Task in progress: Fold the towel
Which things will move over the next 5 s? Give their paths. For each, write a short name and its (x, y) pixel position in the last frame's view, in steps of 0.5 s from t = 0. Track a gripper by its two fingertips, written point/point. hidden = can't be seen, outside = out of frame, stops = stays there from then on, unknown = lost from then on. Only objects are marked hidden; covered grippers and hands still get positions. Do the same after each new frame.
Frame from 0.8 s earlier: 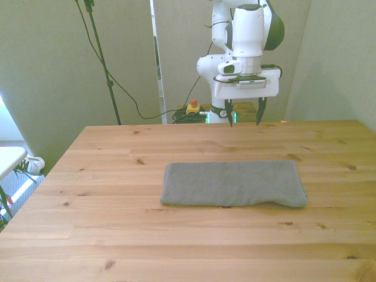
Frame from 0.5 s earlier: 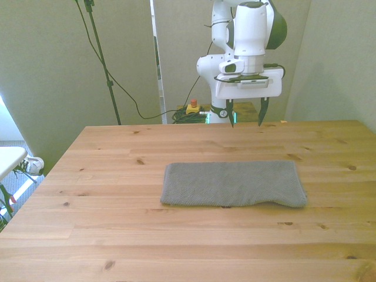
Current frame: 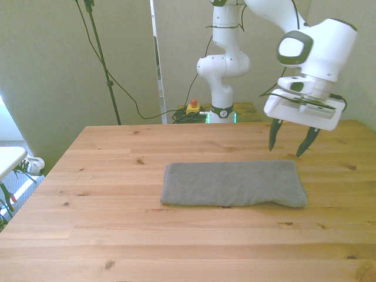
gray towel: (233, 183) (233, 183) (233, 183) (233, 183) (233, 183) (233, 184) (233, 185) (233, 186) (243, 181) (240, 177) (229, 175)
gripper: (273, 148)/(298, 154) (291, 158)/(311, 168) (294, 163)/(311, 174) (288, 163)/(303, 176) (279, 167)/(294, 182) (277, 170)/(293, 185) (282, 178)/(293, 187) (288, 183)/(294, 187) (300, 176)/(301, 176) (287, 149)/(287, 149) (248, 137)/(248, 137)

